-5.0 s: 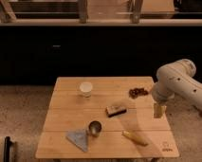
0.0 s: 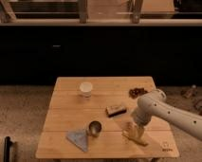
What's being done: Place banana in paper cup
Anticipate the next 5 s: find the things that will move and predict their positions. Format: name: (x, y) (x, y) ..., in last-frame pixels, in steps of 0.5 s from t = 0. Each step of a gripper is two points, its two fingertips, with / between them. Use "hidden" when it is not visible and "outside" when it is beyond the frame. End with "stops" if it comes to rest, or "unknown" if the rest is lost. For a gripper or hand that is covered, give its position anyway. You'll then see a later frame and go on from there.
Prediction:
yellow banana: (135, 138) (135, 138) (135, 138) (135, 138) (135, 137) (135, 134) (136, 131) (136, 129) (136, 126) (136, 123) (137, 120)
robot's right gripper: (135, 137)/(131, 115) (135, 136)/(131, 116) (134, 136)/(130, 116) (134, 135)/(130, 115) (134, 136)/(130, 116) (134, 140)/(130, 119) (134, 143)/(130, 121) (133, 139)/(131, 123) (133, 132)/(133, 129) (135, 126)/(135, 125) (133, 118)/(132, 116)

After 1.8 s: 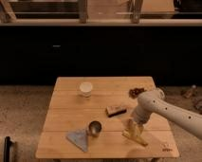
yellow banana: (135, 138) (135, 135) (136, 133) (136, 130) (136, 127) (136, 124) (137, 122) (134, 118) (129, 115) (125, 111) (120, 108)
robot's right gripper: (134, 136)/(131, 116) (135, 138)/(131, 118) (134, 142)/(130, 121) (134, 143)/(131, 122) (134, 135)/(132, 127) (134, 127)/(134, 126) (134, 122)/(134, 121) (130, 115)/(130, 113) (124, 107)/(123, 106) (118, 102)/(118, 101) (111, 98)/(111, 97)

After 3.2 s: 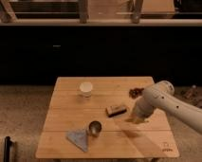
yellow banana: (137, 120) (132, 117) (127, 113) (123, 110) (118, 106) (113, 103) (109, 99) (104, 96) (100, 92) (95, 89) (90, 85)
robot's right gripper: (133, 118)/(132, 116) (128, 111)/(127, 110) (120, 104)/(120, 103) (116, 101)/(115, 99) (110, 97)/(110, 96) (105, 94)/(104, 93) (100, 91)/(99, 89) (97, 89)/(97, 88) (93, 88)/(93, 87) (90, 86)/(90, 85) (88, 85)/(88, 84)

